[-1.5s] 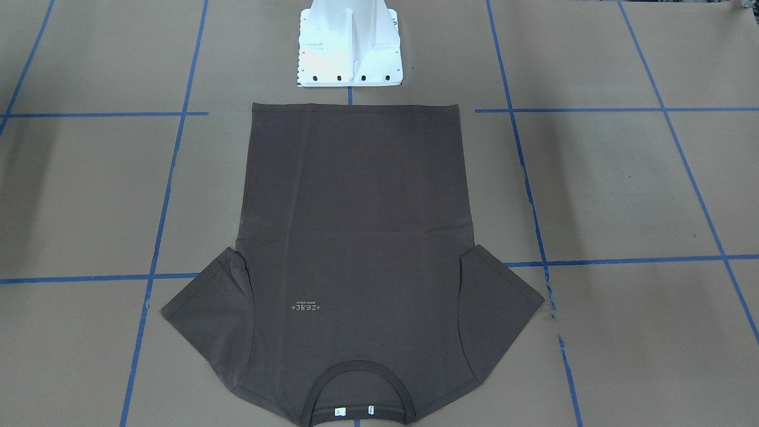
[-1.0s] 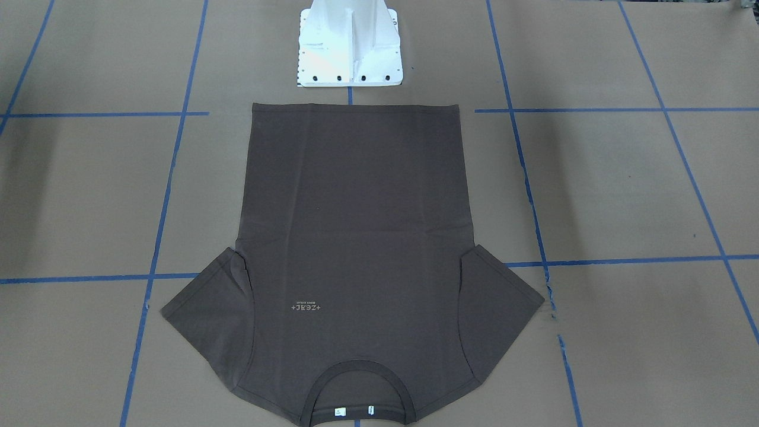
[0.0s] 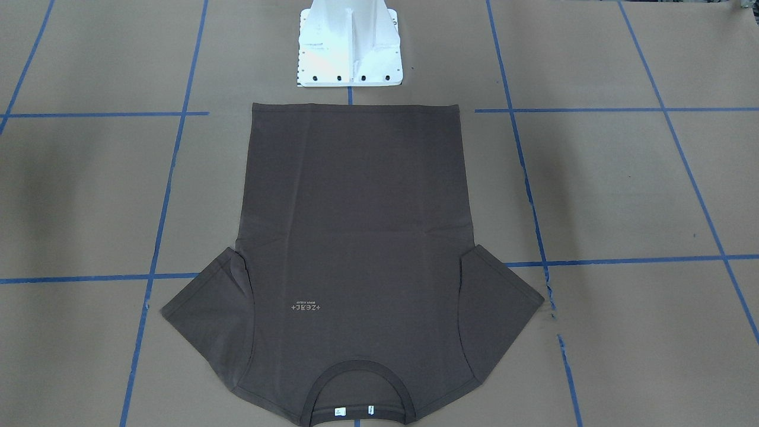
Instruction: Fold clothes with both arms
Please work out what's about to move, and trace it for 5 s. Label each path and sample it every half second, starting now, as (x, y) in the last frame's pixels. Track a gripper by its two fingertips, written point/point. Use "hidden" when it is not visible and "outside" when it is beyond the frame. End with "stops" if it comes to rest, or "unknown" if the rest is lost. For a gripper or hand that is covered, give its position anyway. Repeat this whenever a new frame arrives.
robot's right gripper: outside (6, 285)/outside (143, 318)/(98, 327) (181, 311)/(152, 315) (187, 309)/(160, 313) (187, 309)/(160, 313) (185, 310)/(160, 313) (180, 313)/(179, 314) (214, 317)/(212, 317) (258, 315)/(257, 315) (269, 319)/(268, 319)

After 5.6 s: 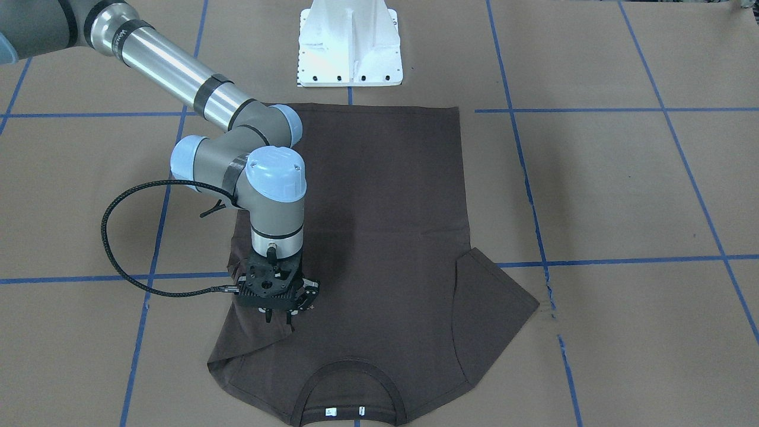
robot's left gripper: outside outside (706, 292)/(658, 280) (606, 311)/(568, 311) (558, 307)/(527, 308) (544, 307)/(516, 308) (545, 307)/(516, 307) (544, 307)/(517, 307) (542, 307)/(516, 306) (538, 308)/(520, 308) (525, 310)/(524, 310)
robot's right gripper: (287, 320)/(272, 319) (284, 325)/(230, 329) (181, 318)/(120, 331) (121, 308)/(58, 325) (117, 308)/(54, 325) stops

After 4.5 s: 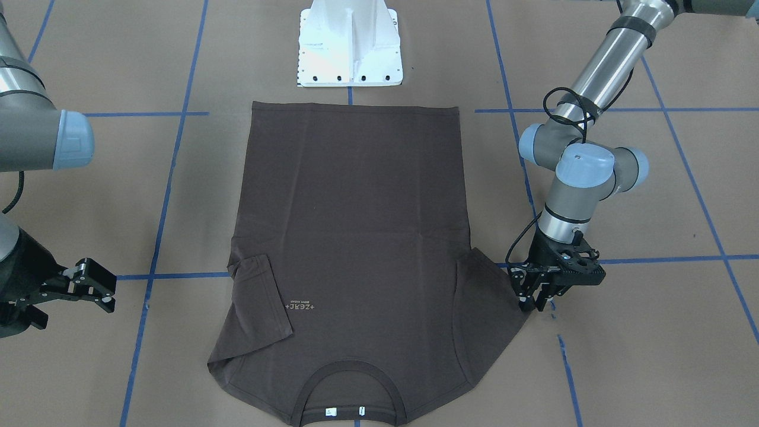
robot's left gripper: (539, 308)/(519, 308) (526, 310)/(524, 310) (499, 310)/(498, 310) (464, 302)/(463, 303) (446, 299)/(445, 299) (453, 296)/(430, 296) (471, 258)/(425, 251) (479, 202)/(437, 192) (479, 129)/(443, 123) (462, 108)/(442, 106) (464, 112)/(446, 112)
robot's right gripper: (112, 308)/(49, 323) (111, 308)/(49, 323) (111, 308)/(49, 323) (111, 308)/(49, 323) (112, 308)/(50, 322) (130, 301)/(70, 312) (225, 233)/(175, 236) (266, 145)/(228, 144) (279, 106)/(247, 106) stops

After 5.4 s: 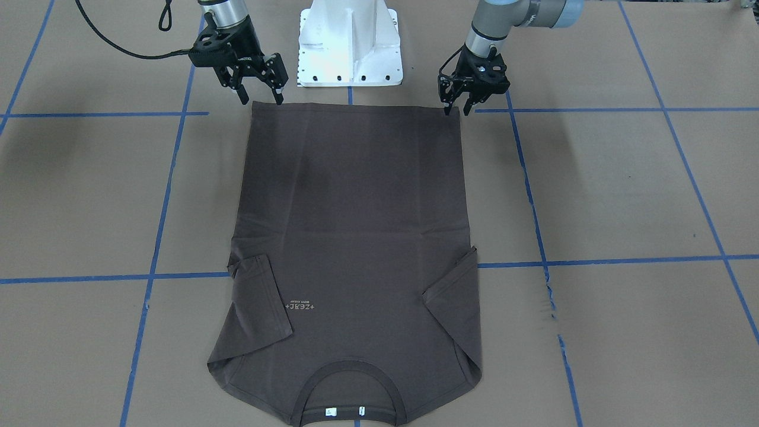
robot's left gripper: (464, 114)/(446, 114) (460, 114)/(445, 113) (451, 113)/(449, 113) (448, 111)/(447, 111) (442, 110)/(441, 110) stops
robot's right gripper: (280, 104)/(248, 104) (280, 103)/(248, 103) (280, 104)/(248, 104) (279, 102)/(252, 100) (271, 107)/(249, 103) (269, 110)/(248, 107) (267, 111)/(249, 108) (265, 110)/(252, 108) (260, 110)/(254, 109) stops

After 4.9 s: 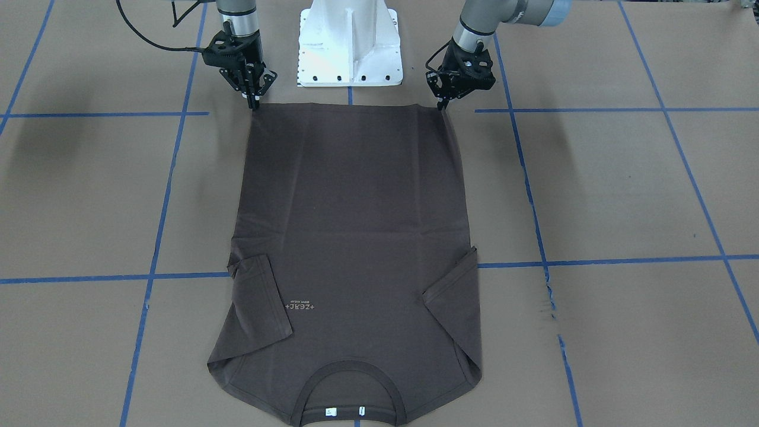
dark brown T-shirt: (350, 264) (350, 263) (348, 221) (347, 195) (349, 213) (351, 230) (353, 242) stops
robot's left gripper: (440, 109)/(440, 109) (438, 108)/(437, 107) (429, 57)/(429, 56) (435, 11)/(434, 11) (467, 97)/(466, 97) (480, 179)/(479, 179) (480, 228)/(479, 228) (480, 266)/(479, 266) (490, 271)/(472, 271) (508, 224)/(466, 219) (468, 173)/(442, 173)
robot's right gripper: (258, 109)/(252, 108) (258, 106)/(257, 106) (248, 60)/(248, 60) (226, 26)/(225, 26) (226, 80)/(226, 80) (213, 171)/(213, 171) (223, 254)/(223, 254) (228, 295)/(227, 295) (227, 299)/(218, 296) (219, 297)/(174, 293) (213, 295)/(164, 292)

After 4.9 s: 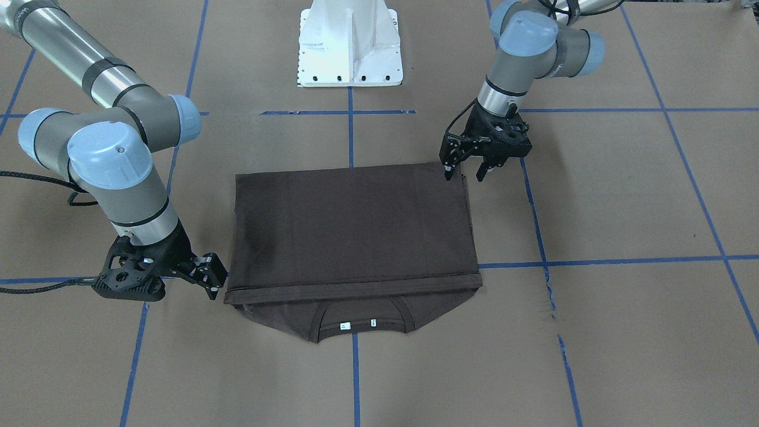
dark brown T-shirt: (355, 246) (355, 246) (355, 246) (355, 246) (355, 246) (366, 252) (413, 278) (460, 304) (473, 311) stops
robot's left gripper: (479, 179)/(447, 178) (457, 168)/(440, 169) (459, 168)/(442, 169) (461, 168)/(444, 169) (454, 167)/(447, 167) (459, 173)/(458, 173) (539, 241)/(538, 241) (593, 348)/(592, 349) (615, 381)/(602, 381) (635, 362)/(581, 355) (634, 358)/(580, 351)
robot's right gripper: (214, 295)/(165, 292) (213, 295)/(164, 292) (213, 295)/(164, 292) (212, 296)/(163, 292) (211, 296)/(162, 292) (211, 296)/(162, 292) (212, 296)/(163, 292) (216, 295)/(167, 291) (244, 289)/(198, 284) (327, 291)/(288, 284) (374, 286)/(350, 283)

